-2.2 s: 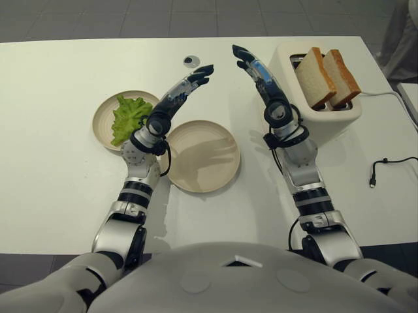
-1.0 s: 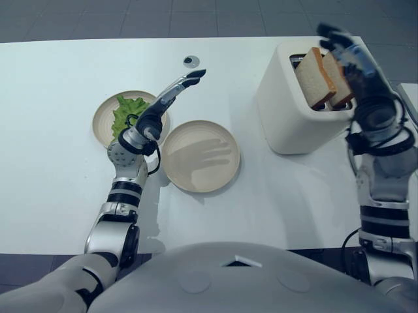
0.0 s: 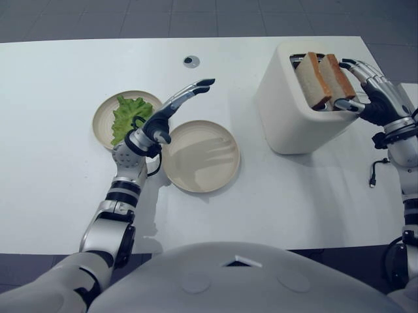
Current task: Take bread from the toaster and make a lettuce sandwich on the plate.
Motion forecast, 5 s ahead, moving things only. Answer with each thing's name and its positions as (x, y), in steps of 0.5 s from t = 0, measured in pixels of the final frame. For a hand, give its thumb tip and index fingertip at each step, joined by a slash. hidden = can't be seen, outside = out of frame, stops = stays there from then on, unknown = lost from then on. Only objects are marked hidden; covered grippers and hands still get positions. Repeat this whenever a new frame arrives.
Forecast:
slice of white bread: (332, 87) (338, 80) (345, 68) (359, 54) (316, 82) (225, 145) (215, 161) stops
green lettuce leaf: (131, 119) (131, 119) (131, 119) (131, 119) (129, 119) (130, 116) (150, 114) (179, 123) (188, 137) (198, 150) (205, 161)
round beige plate: (201, 156) (201, 156) (201, 156) (201, 156) (201, 156) (207, 159) (216, 165) stops
round beige plate: (129, 121) (129, 121) (129, 121) (129, 121) (128, 124) (127, 129) stops
left robot hand: (169, 141)/(214, 80) (169, 142)/(212, 82) (155, 129)/(177, 79) (137, 114)/(130, 82) (133, 122)/(127, 98) (135, 122)/(138, 101) (154, 122)/(157, 104) (180, 133)/(188, 116) (193, 149)/(207, 124) (206, 164)/(226, 133) (216, 176)/(241, 138)
right robot hand: (336, 103)/(340, 64) (341, 95)/(352, 64) (350, 73)/(368, 54) (380, 46)/(395, 31) (339, 69)/(342, 55) (227, 132)/(226, 113) (220, 137)/(214, 112) (251, 122)/(223, 72) (273, 120)/(259, 71) (294, 119)/(295, 70) (308, 111)/(321, 69)

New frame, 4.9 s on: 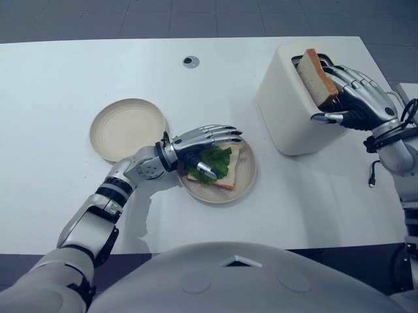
slice of white bread: (214, 164) (214, 164) (214, 164) (213, 164) (213, 163) (216, 162) (223, 160) (225, 158) (224, 157) (220, 137) (214, 104)
slice of white bread: (315, 82) (315, 76) (328, 64) (313, 70) (251, 121) (217, 150) (220, 148) (217, 146) (217, 146) (214, 126) (209, 92)
green lettuce leaf: (205, 161) (204, 161) (204, 161) (204, 160) (204, 158) (207, 155) (211, 151) (211, 149) (210, 149) (209, 128) (206, 94)
round beige plate: (216, 165) (216, 165) (216, 165) (215, 164) (215, 163) (218, 161) (222, 159) (222, 157) (221, 157) (218, 136) (213, 102)
left robot hand: (216, 177)/(241, 140) (216, 170)/(238, 132) (197, 153)/(221, 104) (168, 147)/(202, 88) (161, 173)/(206, 126) (172, 190)/(213, 155) (194, 189)/(217, 161) (189, 197)/(208, 175) (182, 220)/(196, 216) (187, 190)/(203, 177) (191, 140)/(212, 105)
right robot hand: (312, 117)/(323, 70) (311, 87)/(326, 62) (347, 57)/(356, 41) (348, 60)/(351, 41) (271, 107)/(276, 95) (228, 133)/(234, 125) (255, 127)/(242, 97) (286, 147)/(253, 98) (282, 204)/(266, 191) (256, 181)/(247, 172) (222, 135)/(217, 121)

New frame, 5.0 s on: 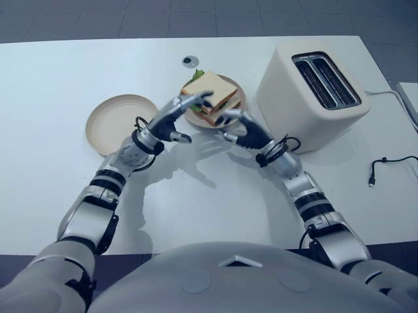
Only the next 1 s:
left robot hand: (191, 140)/(212, 105) (133, 130)/(185, 42) (135, 115)/(193, 36)
right robot hand: (222, 135)/(217, 121) (347, 93)/(298, 23) (336, 102)/(287, 31)

